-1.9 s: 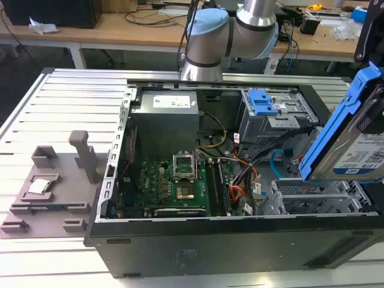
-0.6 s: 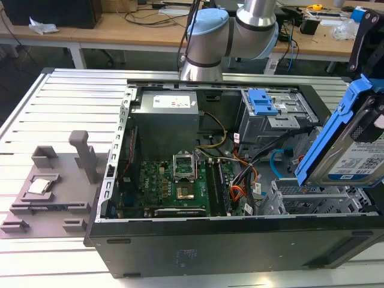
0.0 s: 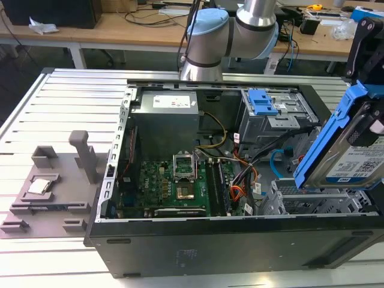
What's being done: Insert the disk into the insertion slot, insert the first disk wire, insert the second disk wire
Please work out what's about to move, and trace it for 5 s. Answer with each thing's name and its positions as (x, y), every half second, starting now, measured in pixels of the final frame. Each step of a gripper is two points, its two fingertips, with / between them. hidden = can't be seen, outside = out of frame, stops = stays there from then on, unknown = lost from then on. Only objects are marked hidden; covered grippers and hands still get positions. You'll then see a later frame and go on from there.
hard disk in blue caddy: (363, 144) (360, 148) (357, 151) (355, 154) (353, 155) (351, 156) (348, 157) (345, 156) (341, 155) (338, 154) (336, 158)
gripper: (346, 121)/(359, 138) (343, 126)/(355, 142) (341, 129)/(352, 145) (339, 131)/(350, 148) (337, 134)/(348, 150) (335, 137)/(346, 153) (333, 135)/(343, 151) (329, 133)/(339, 148) (324, 132)/(334, 147) (320, 135)/(329, 150) (318, 139)/(327, 153)

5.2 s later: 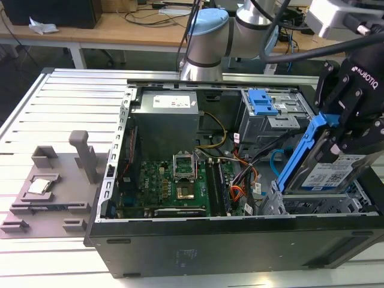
hard disk in blue caddy: (335, 159) (332, 163) (329, 167) (326, 172) (323, 176) (322, 176) (318, 182) (312, 190) (305, 199) (299, 208) (299, 208)
gripper: (317, 141)/(325, 155) (314, 146)/(322, 160) (311, 150)/(319, 164) (309, 153)/(317, 167) (305, 159)/(312, 174) (305, 160)/(312, 174) (304, 158)/(313, 176) (304, 158)/(313, 176) (308, 166)/(308, 168) stops

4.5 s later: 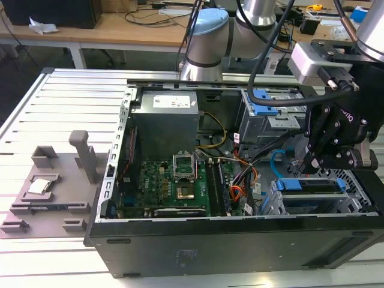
gripper: (308, 167)/(308, 167) (308, 167)/(308, 167) (311, 167)/(311, 167) (323, 162)/(323, 162) (319, 152)/(319, 153) (318, 152)/(319, 153) (316, 148)/(321, 157) (313, 148)/(318, 158) (311, 150)/(315, 159) (310, 152)/(314, 161) (310, 154)/(313, 160)

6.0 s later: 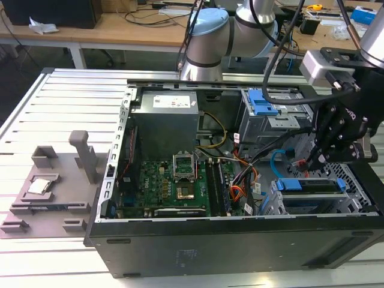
red and orange power wire: (304, 165) (308, 168) (310, 169) stops
gripper: (315, 161)/(316, 164) (323, 168)/(325, 172) (324, 170)/(326, 173) (324, 172)/(325, 175) (323, 173)/(325, 176) (325, 174)/(327, 177) (324, 173)/(326, 176) (324, 174)/(326, 177) (323, 172)/(327, 179) (329, 165)/(333, 171) (336, 160)/(336, 161)

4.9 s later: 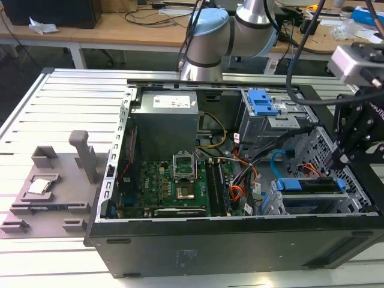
gripper: (335, 162)/(335, 162) (339, 157)/(339, 157) (339, 156)/(340, 157) (340, 156)/(340, 157) (338, 153)/(342, 160) (327, 150)/(333, 160) (305, 144)/(310, 153) (295, 143)/(300, 153) (291, 145)/(296, 154) (288, 146)/(294, 155) (287, 146)/(293, 156)

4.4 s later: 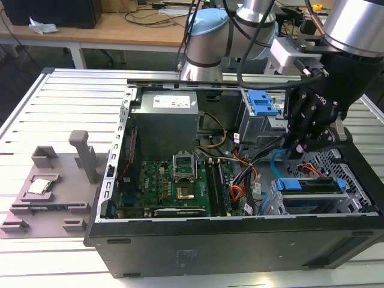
blue data wire: (277, 160) (277, 160) (277, 160) (277, 161) (277, 162) (280, 164) (286, 165) (289, 166) (292, 167) stops
gripper: (289, 145)/(294, 155) (287, 146)/(293, 155) (287, 147)/(293, 156) (289, 151)/(290, 151) (290, 152)/(290, 152) (295, 159)/(295, 159) (304, 167)/(304, 167) (314, 172)/(314, 172) (316, 175)/(316, 175) stops

